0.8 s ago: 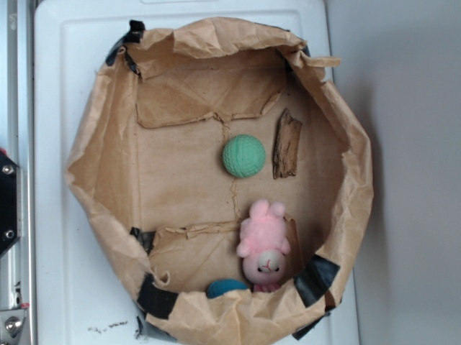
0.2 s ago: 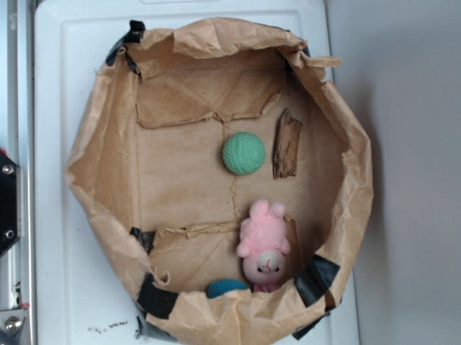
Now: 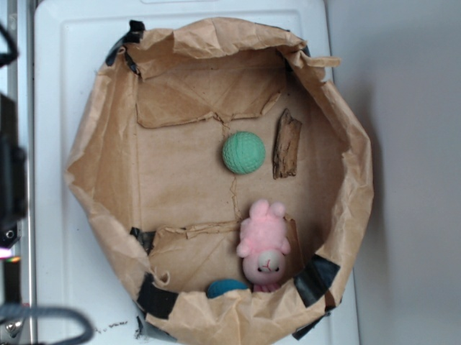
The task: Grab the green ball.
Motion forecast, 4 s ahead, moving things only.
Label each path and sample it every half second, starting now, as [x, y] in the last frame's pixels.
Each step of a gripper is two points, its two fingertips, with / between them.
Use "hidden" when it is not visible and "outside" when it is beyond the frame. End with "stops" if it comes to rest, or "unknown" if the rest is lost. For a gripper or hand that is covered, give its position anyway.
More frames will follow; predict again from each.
robot's right gripper: outside [50, 151]/[48, 263] [105, 128]/[112, 221] [104, 128]/[112, 222] [170, 126]/[188, 208] [229, 128]/[247, 202] [228, 125]/[243, 189] [239, 132]/[252, 193] [234, 142]/[244, 188]

